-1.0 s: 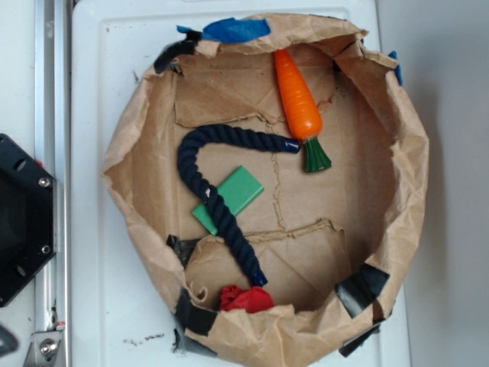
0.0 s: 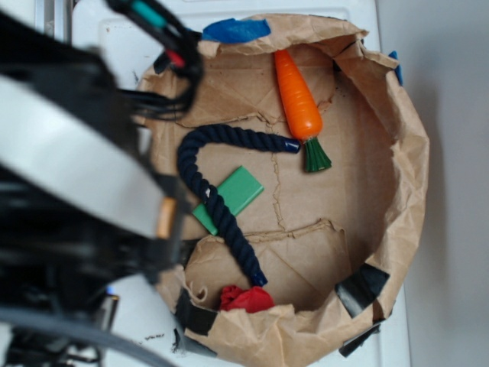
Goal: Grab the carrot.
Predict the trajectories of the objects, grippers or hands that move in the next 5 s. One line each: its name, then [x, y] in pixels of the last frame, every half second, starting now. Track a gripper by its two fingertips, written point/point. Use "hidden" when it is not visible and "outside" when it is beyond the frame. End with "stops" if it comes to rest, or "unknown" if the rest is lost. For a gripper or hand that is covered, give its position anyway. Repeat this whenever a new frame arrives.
robot's right gripper: [134, 205]/[98, 326] [196, 186]/[139, 286] [206, 185]/[141, 276] [256, 177]/[182, 239] [297, 155]/[234, 201] [320, 154]/[257, 187] [338, 137]/[271, 170] [361, 109]/[294, 141] [372, 81]/[308, 107] [362, 87]/[300, 107] [350, 103]/[284, 121]

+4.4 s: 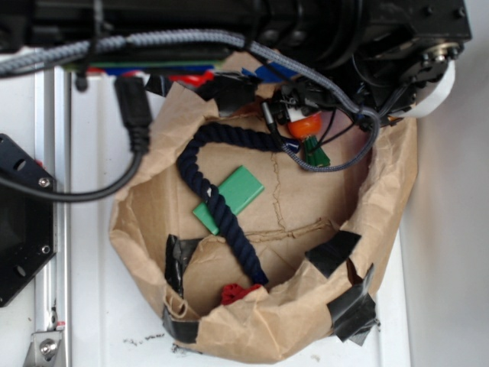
orange toy carrot: [300, 107] [295, 108] [291, 109] [290, 112] hidden [259, 139] [222, 182] [196, 192] [283, 129] [308, 106] [280, 129]
dark blue rope: [225, 187] [225, 187] [225, 187] [225, 187] [225, 189] [215, 197] stops
robot's right gripper: [363, 85]/[301, 107] [355, 102]/[290, 120] [338, 106]/[271, 123] [334, 117]/[274, 131] [325, 126]/[273, 137] [300, 141]/[256, 152] [268, 182]/[219, 213] [213, 174]/[186, 231] [293, 79]/[305, 139] [325, 75]/[341, 135] [303, 101]/[310, 166]

